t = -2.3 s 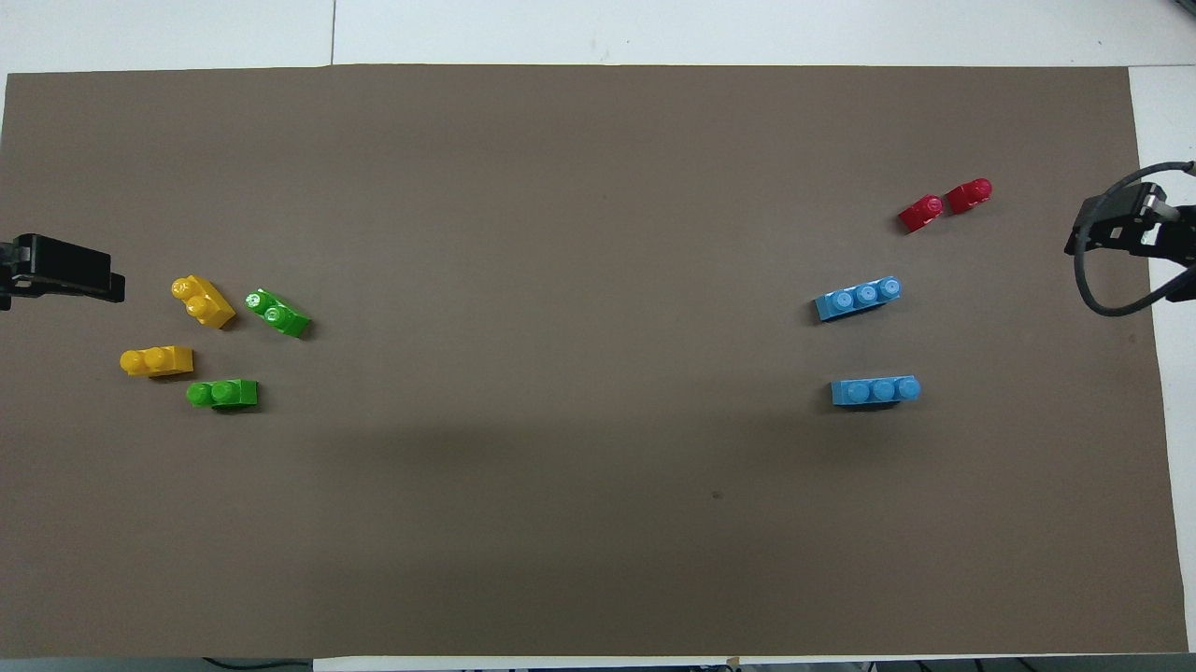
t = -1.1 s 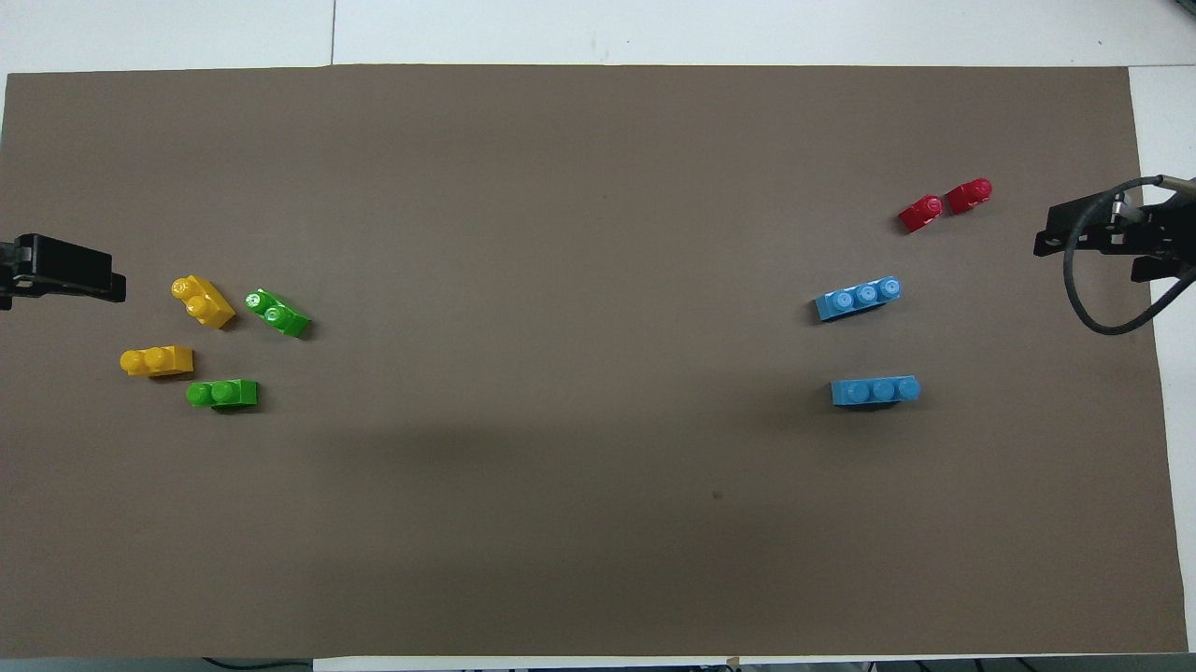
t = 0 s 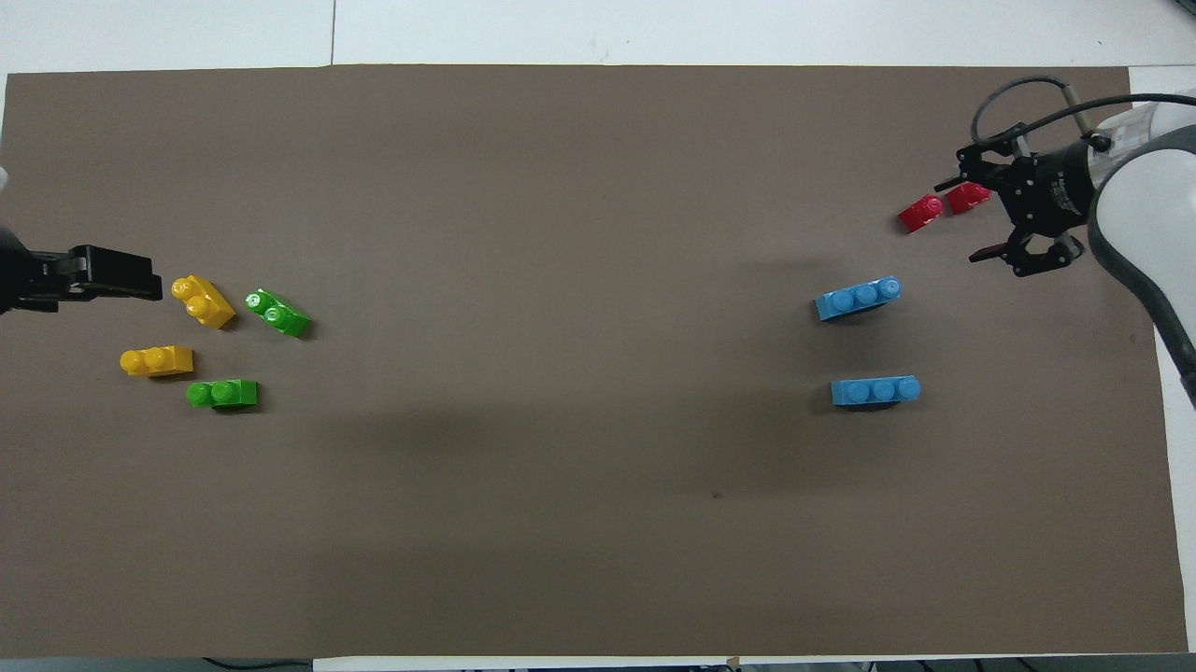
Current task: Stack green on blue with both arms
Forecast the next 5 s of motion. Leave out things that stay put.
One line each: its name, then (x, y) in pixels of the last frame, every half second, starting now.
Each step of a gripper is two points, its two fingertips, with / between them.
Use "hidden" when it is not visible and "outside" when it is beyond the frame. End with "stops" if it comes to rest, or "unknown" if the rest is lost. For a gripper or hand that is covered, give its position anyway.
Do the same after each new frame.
green toy brick: (277, 312) (277, 312) (277, 312) (277, 312) (277, 312) (277, 312) (275, 317) (269, 315) (266, 288) (281, 269) (344, 278)
long blue toy brick: (858, 299) (858, 299) (858, 299) (858, 299) (858, 299) (858, 299) (858, 299) (859, 295) (796, 257) (670, 249) (576, 285)
robot's left gripper: (149, 286)/(50, 299) (220, 313)/(143, 345) (263, 291)/(216, 347) (278, 296)/(238, 352) (282, 286)/(248, 342) (290, 288)/(256, 343) (281, 297)/(260, 332) (272, 297)/(259, 317) (258, 269)/(248, 292) (275, 250)/(269, 276) (343, 264)/(337, 292)
robot's right gripper: (975, 252)/(942, 188) (904, 249)/(885, 184) (887, 279)/(868, 217) (894, 307)/(874, 248) (890, 316)/(869, 260) (894, 317)/(873, 262) (880, 313)/(864, 266) (870, 300)/(863, 278) (856, 271)/(851, 246) (661, 256)/(661, 227) (594, 303)/(597, 277)

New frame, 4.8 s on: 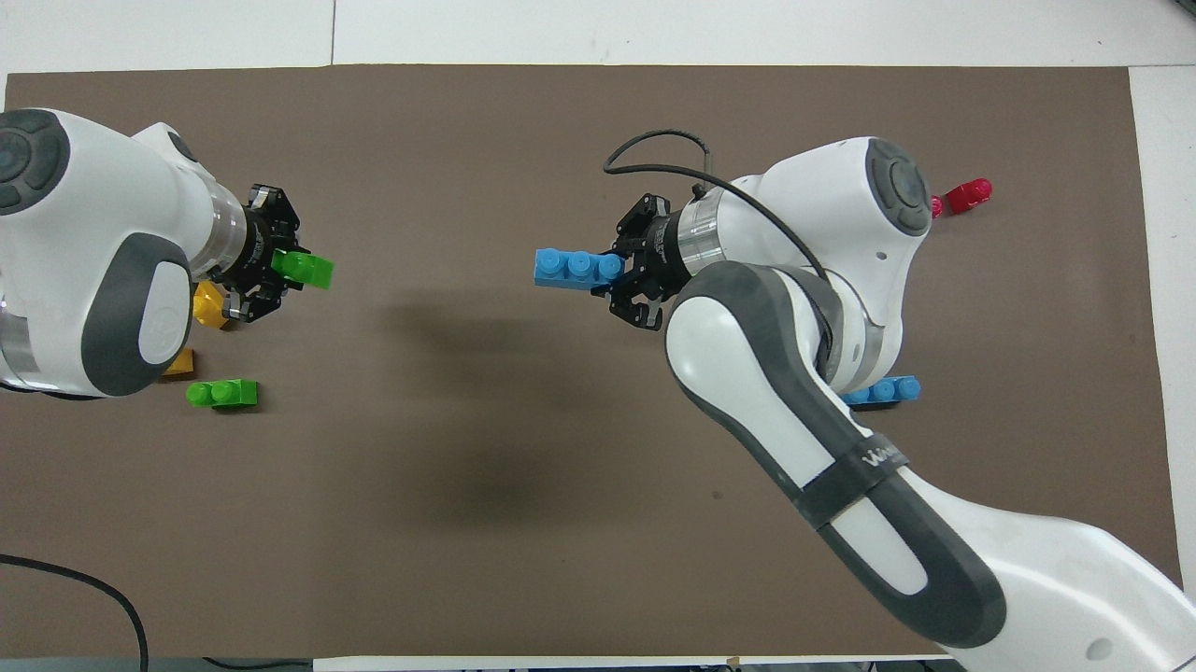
green toy brick: (299, 267) (400, 294) (469, 317) hidden (546, 334) hidden hidden hidden hidden hidden hidden
long blue toy brick: (579, 269) (573, 303) (575, 319) (584, 318) stops
robot's left gripper: (300, 253)/(293, 281) (401, 280)/(397, 308) (479, 309)/(478, 338) (526, 325)/(525, 353) (541, 316)/(540, 343) (550, 309)/(548, 335) (568, 313)/(565, 339) (570, 308)/(566, 333) (569, 302)/(564, 326) stops
robot's right gripper: (599, 289)/(602, 262) (593, 320)/(594, 295) (593, 333)/(593, 309) (600, 329)/(600, 305) stops

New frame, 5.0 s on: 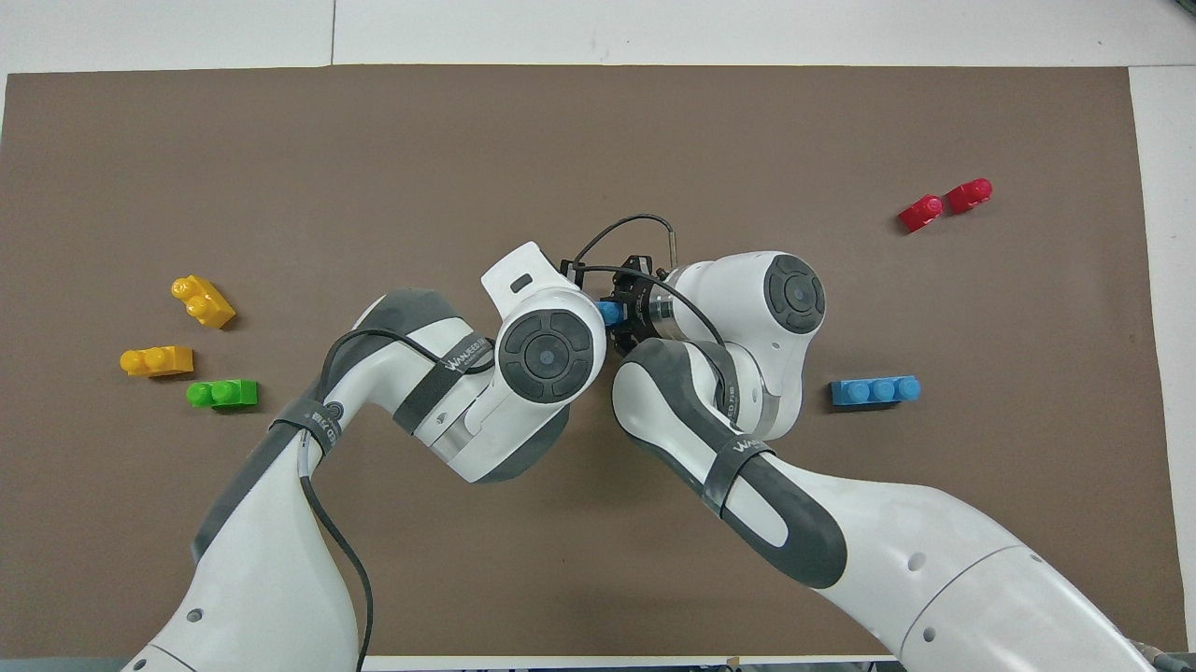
robot's left gripper: (568, 298)/(564, 323) (568, 299)/(566, 323) (562, 286)/(555, 340) (523, 259)/(516, 327) (485, 244)/(479, 316) (398, 220)/(376, 294) (273, 223)/(213, 282) (151, 256)/(62, 293) (132, 289)/(30, 311) (104, 302)/outside (106, 303)/outside
robot's right gripper: (607, 324)/(606, 300) (607, 324)/(606, 301) (607, 324)/(606, 301) (607, 340)/(605, 276) (652, 308)/(649, 241) (821, 256)/(797, 182) (1045, 221)/(970, 181) (1132, 259)/(1036, 241) (1151, 314)/(1050, 296) (1122, 313)/(1020, 300) (1139, 306)/(1036, 291)

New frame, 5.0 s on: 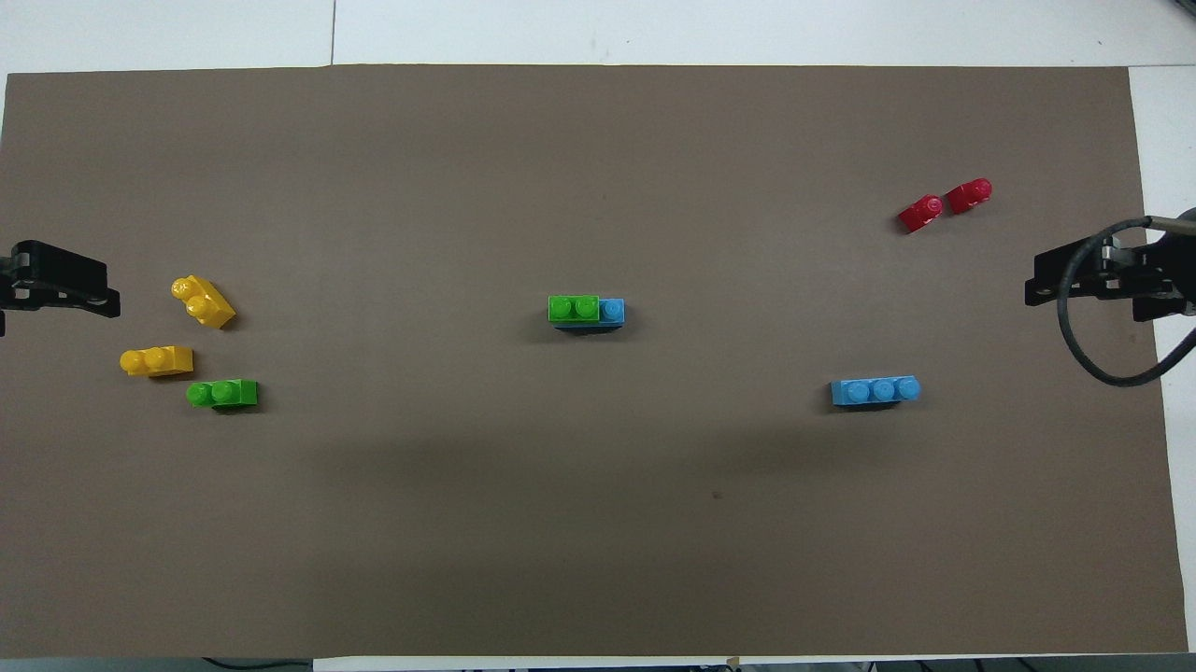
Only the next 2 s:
robot's right gripper: (1138, 306)/(1036, 292) (1141, 294)/(1035, 283) (1159, 294)/(1052, 281) (1169, 290)/(1060, 285) (1168, 285)/(1060, 289)

